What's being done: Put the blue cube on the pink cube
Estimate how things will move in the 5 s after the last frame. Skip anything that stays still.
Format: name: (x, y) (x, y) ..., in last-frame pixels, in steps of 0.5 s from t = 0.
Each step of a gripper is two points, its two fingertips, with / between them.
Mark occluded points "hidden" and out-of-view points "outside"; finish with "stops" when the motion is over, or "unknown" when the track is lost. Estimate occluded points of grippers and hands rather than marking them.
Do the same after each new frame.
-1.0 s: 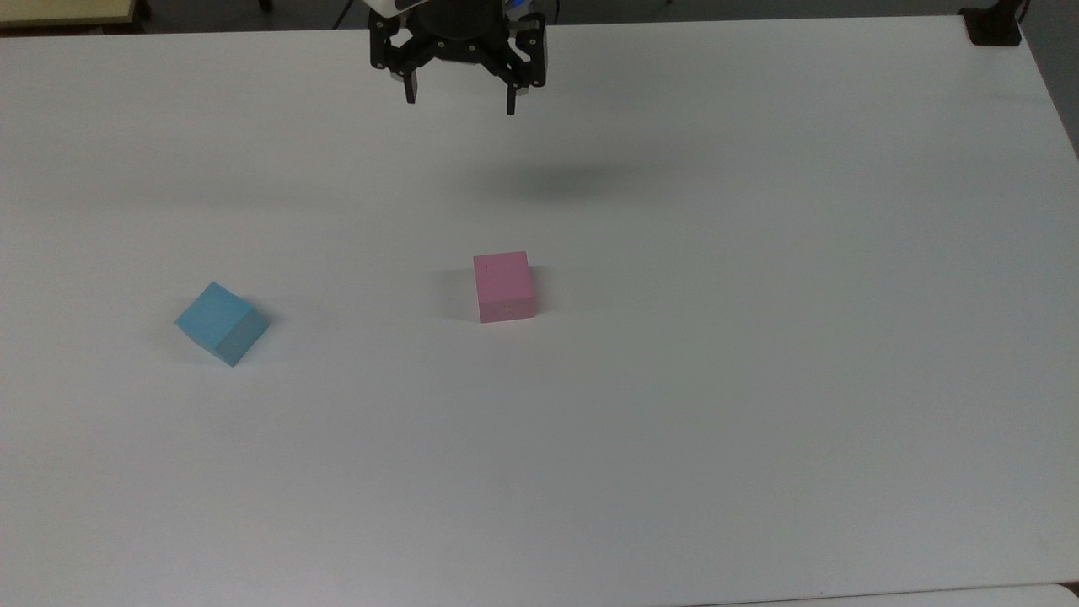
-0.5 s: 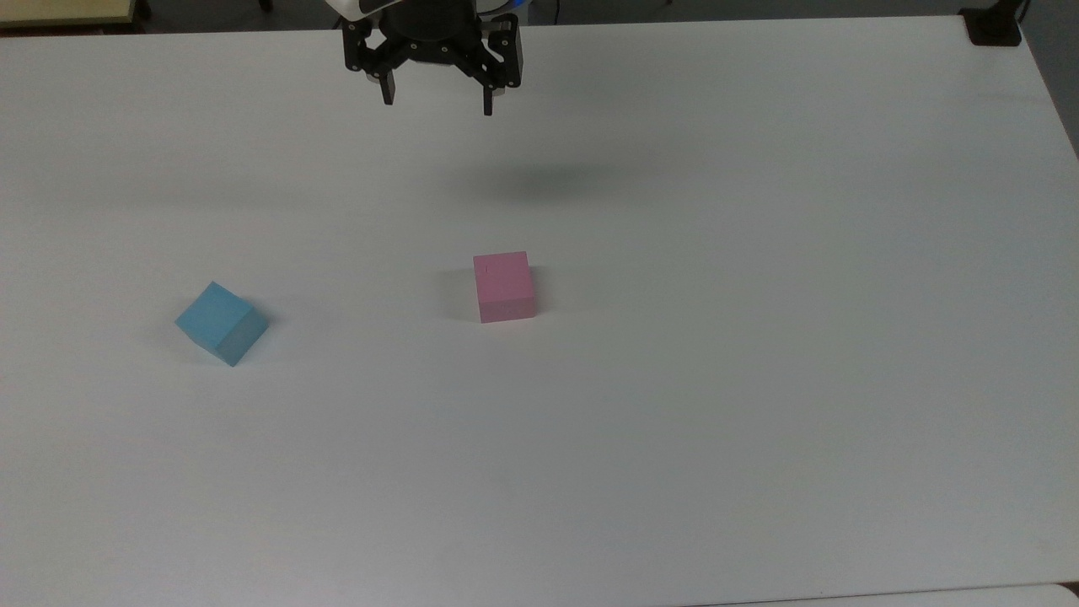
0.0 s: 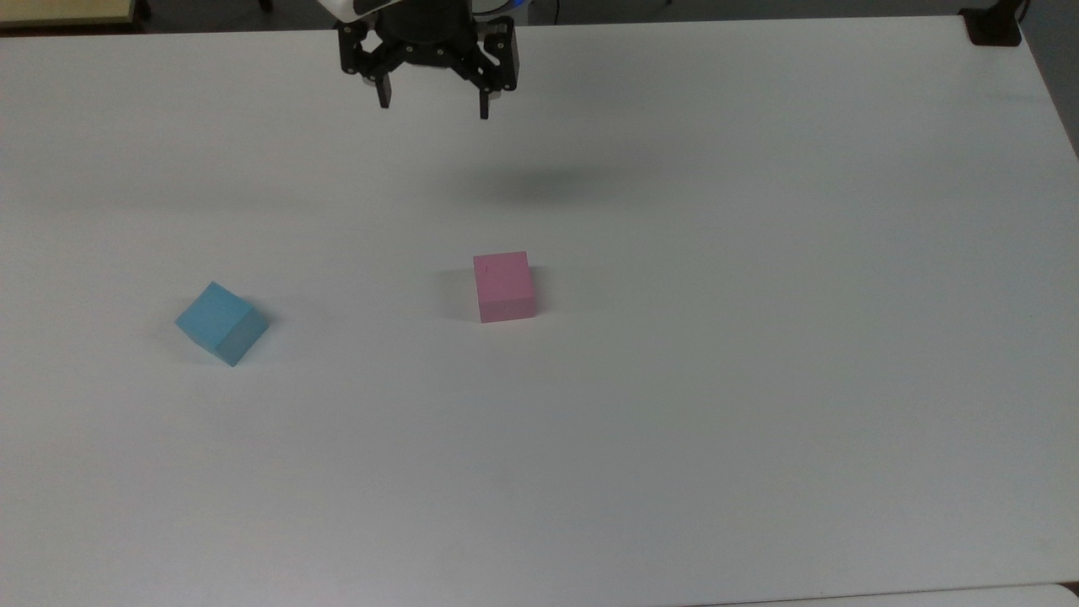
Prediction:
blue cube: (222, 324) (222, 324) (222, 324) (222, 323) (219, 322) (219, 323) (224, 325) (226, 328) (251, 332) (409, 290) (491, 265)
gripper: (387, 101)/(478, 111) (297, 183)/(380, 202) (220, 265)/(287, 296) (209, 293)/(271, 326) (202, 291)/(263, 324) (192, 287)/(252, 322) (204, 284)/(263, 320) (194, 291)/(249, 327) (225, 330)/(263, 352) (396, 282)/(444, 293) (471, 262)/(519, 267)

